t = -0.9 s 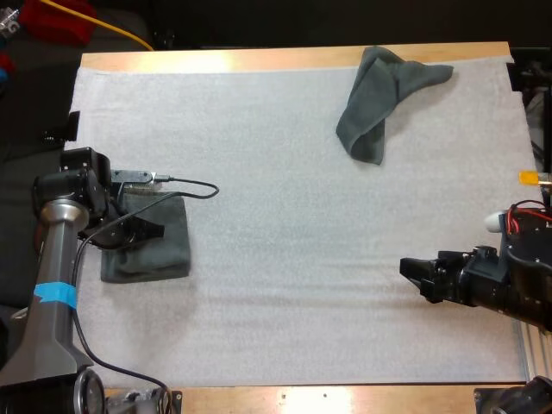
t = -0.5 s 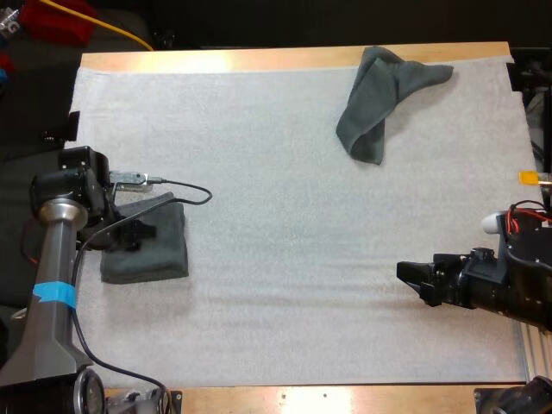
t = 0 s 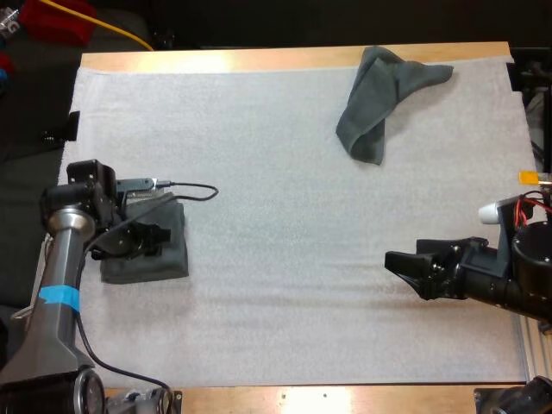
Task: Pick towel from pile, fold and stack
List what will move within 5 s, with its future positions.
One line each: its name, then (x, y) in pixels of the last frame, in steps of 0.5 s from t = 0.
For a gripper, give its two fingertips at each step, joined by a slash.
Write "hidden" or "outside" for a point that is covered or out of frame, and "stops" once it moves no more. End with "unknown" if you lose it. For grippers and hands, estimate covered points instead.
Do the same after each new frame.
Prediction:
robot's left gripper: (123, 246)/(158, 237) (129, 253)/(163, 243) (120, 205)/(154, 195) (136, 216)/(167, 205) (128, 195)/(160, 184) (111, 194)/(148, 184) (142, 197)/(178, 193) (152, 197)/(188, 197) (149, 200)/(186, 201) (122, 216)/(165, 223) (94, 280)/(146, 296)
robot's right gripper: (388, 260)/(418, 236) (388, 260)/(418, 235) (388, 260)/(418, 236) (388, 259)/(418, 236) (388, 259)/(418, 236) (388, 260)/(418, 235) (393, 236)/(430, 215) (454, 204)/(497, 193) (494, 202)/(540, 194) (508, 219)/outside (530, 266)/outside

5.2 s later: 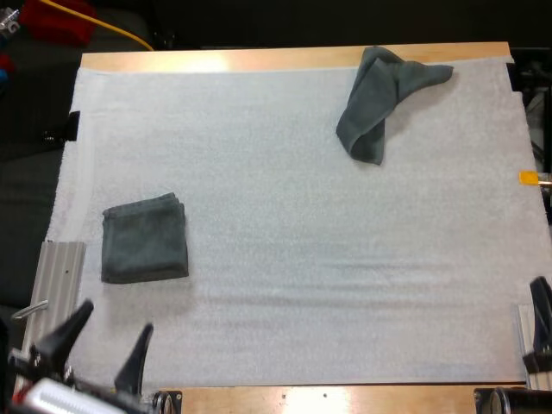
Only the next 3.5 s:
robot's left gripper: (92, 317)/(145, 336) (107, 370)/(157, 389) (117, 340)/(165, 358) (140, 300)/(182, 314) (150, 299)/(189, 312) (150, 299)/(189, 312) (157, 301)/(195, 318) (157, 301)/(195, 318)
robot's right gripper: (535, 287)/outside (541, 324)/outside (539, 312)/outside (510, 293)/outside (494, 296)/(544, 286) stops

